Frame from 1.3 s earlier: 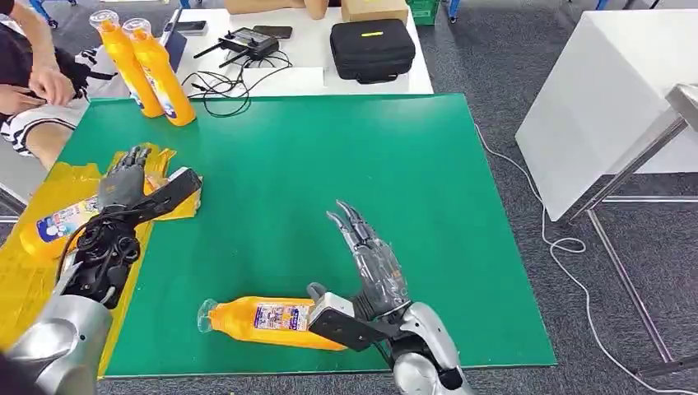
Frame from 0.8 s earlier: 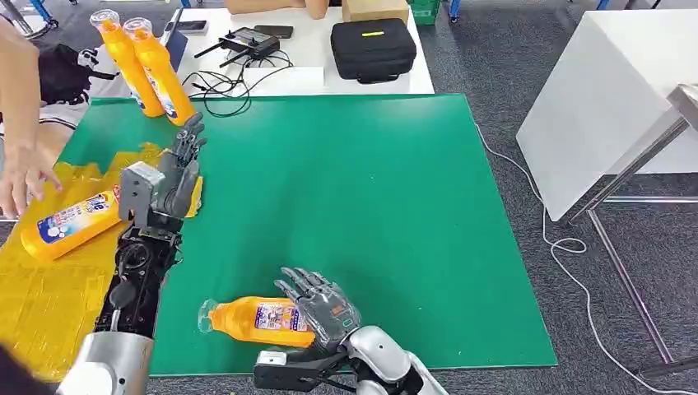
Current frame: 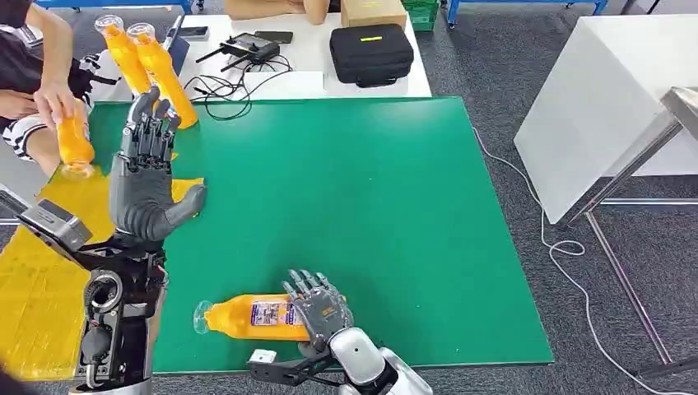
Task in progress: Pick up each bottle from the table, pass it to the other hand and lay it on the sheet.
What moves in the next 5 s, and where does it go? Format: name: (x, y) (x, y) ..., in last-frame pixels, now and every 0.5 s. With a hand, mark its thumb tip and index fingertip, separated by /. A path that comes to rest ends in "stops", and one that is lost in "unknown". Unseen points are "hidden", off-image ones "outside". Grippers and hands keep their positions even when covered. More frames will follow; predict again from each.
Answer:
orange juice bottle: (275, 320) (277, 304) (306, 246) (378, 180) (381, 165) (326, 169) (272, 172) (244, 199) (234, 210) (235, 209) (215, 196)
orange juice bottle: (73, 135) (74, 70) (89, 74) stops
left robot hand: (203, 190)/(154, 89) (206, 190)/(156, 92) (206, 200)/(156, 105) (224, 216)/(181, 117) (245, 226)/(206, 122) (260, 232)/(219, 125) (274, 239)/(232, 129) (269, 236)/(240, 128) (268, 232)/(248, 144) (268, 226)/(251, 164) (245, 208)/(224, 150)
right robot hand: (302, 345)/(285, 284) (303, 333)/(288, 283) (326, 287)/(329, 235) (373, 232)/(411, 182) (373, 219)/(419, 166) (336, 223)/(370, 162) (300, 227)/(322, 158) (278, 247)/(290, 178) (269, 255)/(275, 186) (269, 259)/(275, 191) (287, 271)/(315, 198)
human hand on the right: (72, 113)/(58, 122) (93, 91)/(107, 101) (86, 93)/(100, 99) outside outside outside outside outside outside outside outside

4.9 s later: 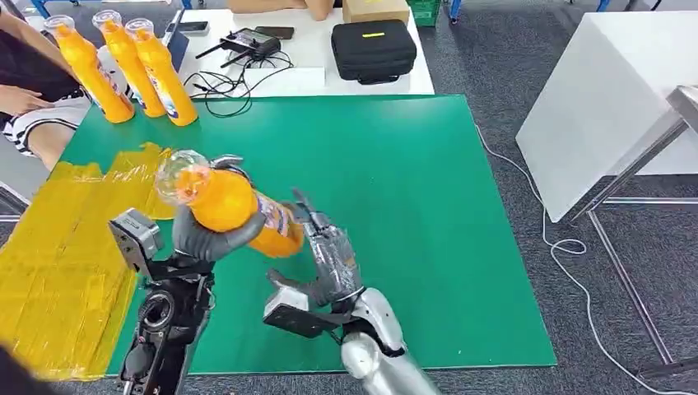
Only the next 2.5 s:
orange juice bottle: (231, 205) (149, 157) (86, 124) (91, 147) (79, 179) (79, 220)
left robot hand: (262, 217)/(240, 160) (180, 172)/(159, 111) (116, 139)/(98, 77) (118, 155)/(108, 105) (104, 186)/(92, 141) (109, 223)/(96, 184)
right robot hand: (270, 274)/(287, 202) (353, 258)/(426, 182) (415, 244)/(531, 165) (397, 245)/(502, 159) (371, 250)/(462, 156) (347, 252)/(425, 151)

